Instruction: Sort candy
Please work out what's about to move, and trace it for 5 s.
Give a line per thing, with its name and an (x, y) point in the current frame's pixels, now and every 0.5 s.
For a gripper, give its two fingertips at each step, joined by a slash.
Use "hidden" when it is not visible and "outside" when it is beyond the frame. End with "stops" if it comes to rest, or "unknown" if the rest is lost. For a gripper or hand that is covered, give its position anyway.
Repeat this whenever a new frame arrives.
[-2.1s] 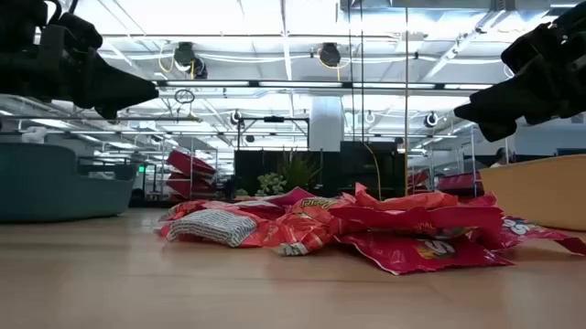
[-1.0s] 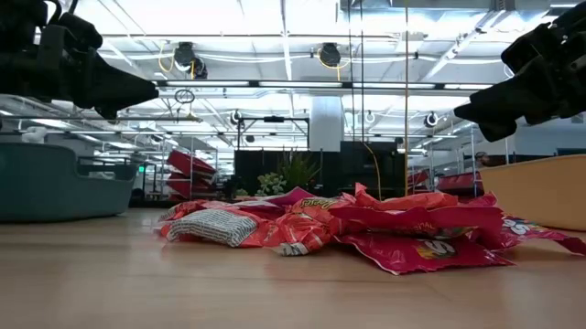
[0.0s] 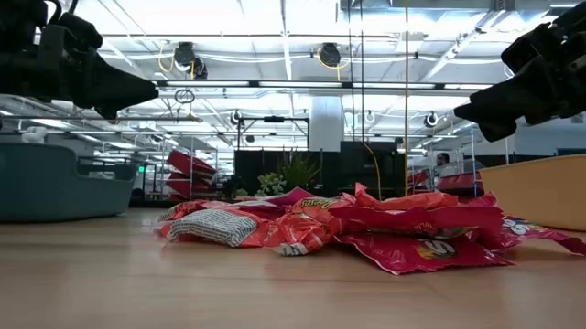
robot's left gripper: (157, 95)/(153, 88) (157, 95)/(153, 88) (157, 94)/(153, 88) (157, 95)/(153, 88) (157, 94)/(153, 88) (158, 92)/(154, 85) (159, 88)/(159, 79) (149, 86)/(155, 80) (140, 80)/(151, 75) (117, 80)/(131, 73) outside/(1, 52)

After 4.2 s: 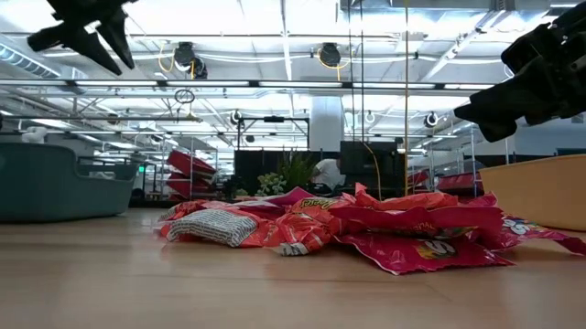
robot's left gripper: (121, 75)/(134, 69) (89, 80)/(105, 72) outside outside outside outside outside outside outside outside outside

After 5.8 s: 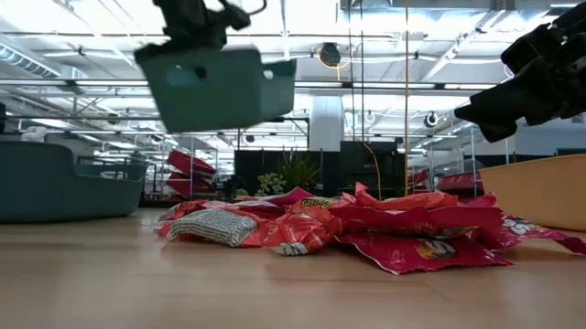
teal plastic bin: (219, 90) (217, 123) (215, 156) (223, 176) (245, 176) (256, 175) (259, 179) stops
orange Reese's bag: (307, 226) (307, 226) (307, 226) (310, 227) (320, 231) stops
red Starburst bag: (425, 251) (425, 251) (425, 251) (436, 254) (465, 259) (476, 261) stops
red Starburst bag: (419, 219) (419, 219) (419, 219) (432, 221) (465, 224) (478, 225) stops
red Starburst bag: (524, 234) (524, 234) (524, 234) (533, 237) (556, 243) (566, 246) stops
orange Reese's bag: (403, 202) (403, 202) (403, 202) (414, 202) (443, 203) (455, 204) stops
orange Reese's bag: (197, 211) (186, 212) (174, 213) (166, 213) (163, 213) stops
pink candy bag: (286, 201) (286, 201) (287, 200) (304, 200) (344, 199) (361, 199) stops
robot's left gripper: (208, 95)/(209, 95) (211, 151)/(212, 151) (204, 160)/(205, 160) (204, 191)/(205, 191) (253, 180)/(254, 180) (234, 168)/(236, 168) (233, 169)/(241, 169) (213, 134)/(221, 135) (170, 126)/(178, 129) (124, 149)/(133, 153) (134, 148)/(143, 152)

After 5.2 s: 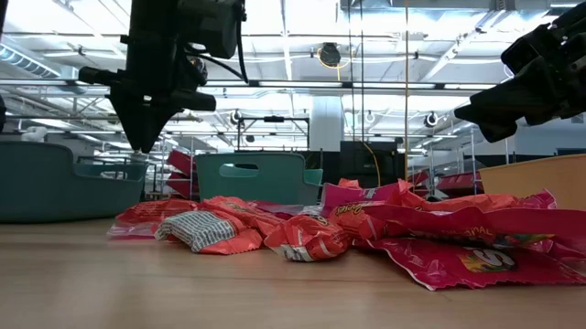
gray-blue plastic bin: (61, 182) (61, 182) (61, 182) (61, 182) (61, 182) (60, 182) (74, 182) (107, 180) (127, 181) (128, 186) (128, 186)
robot's left gripper: (133, 149)/(143, 152) (144, 150)/(154, 153) (147, 152)/(165, 156) (113, 164)/(132, 171) (96, 193)/(116, 200) (125, 201)/(135, 203) (155, 195)/(156, 195) (192, 189)/(192, 189) (183, 192)/(189, 193) (184, 182)/(191, 183) (190, 141)/(197, 140)

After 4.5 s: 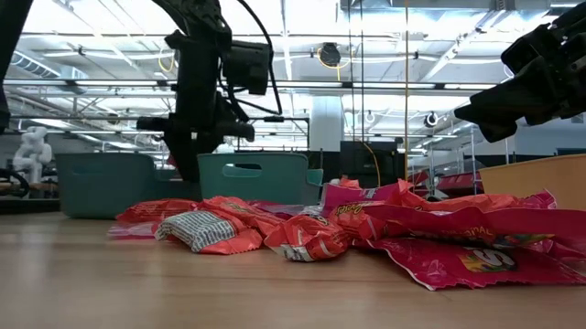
yellow plastic bin: (544, 192) (544, 192) (544, 192) (544, 192) (544, 192) (544, 192) (544, 192) (545, 192) (498, 178) (438, 160) (413, 176)
robot's left gripper: (184, 182)/(191, 183) (190, 141)/(197, 140) (191, 132)/(196, 131) (203, 128)/(208, 127) (226, 117)/(231, 114) (232, 113)/(237, 109) stops
robot's right gripper: (469, 104)/(456, 115) (469, 104)/(456, 115) (469, 104)/(456, 115) (469, 100)/(455, 111) (471, 80)/(456, 96) (461, 94)/(441, 100) (515, 136)/(478, 132) (513, 178)/(474, 173) (474, 182)/(473, 182) (431, 138)/(431, 138) (420, 193)/(420, 193)

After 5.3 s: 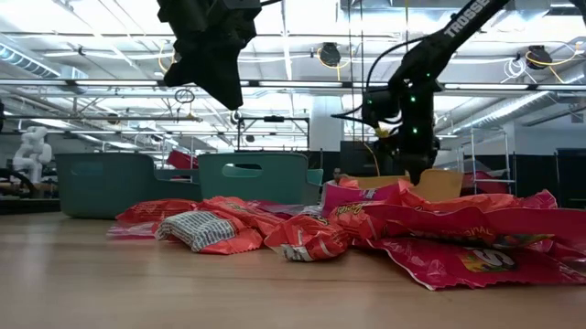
yellow plastic bin: (404, 190) (424, 188) (465, 183) (454, 170) (456, 185) (455, 189) stops
orange candy bag with white label: (215, 228) (215, 228) (200, 229) stops
pink candy bag: (361, 199) (361, 199) (320, 197) stops
robot's left gripper: (235, 109)/(240, 106) (233, 109)/(237, 105) (233, 109)/(237, 105) (233, 109)/(238, 105) (233, 109)/(238, 105) (234, 109)/(238, 106) (232, 112)/(233, 110) (229, 100)/(230, 98) (211, 95)/(211, 92) (194, 112)/(197, 111) (184, 121)/(188, 121)
robot's right gripper: (421, 200)/(421, 200) (442, 194)/(442, 194) (462, 175)/(462, 175) (461, 160)/(461, 160) (465, 185)/(465, 184) (462, 177)/(463, 175) (498, 149)/(500, 147) (515, 96)/(520, 102) (509, 95)/(513, 103) (471, 87)/(471, 99) (423, 71)/(422, 83)

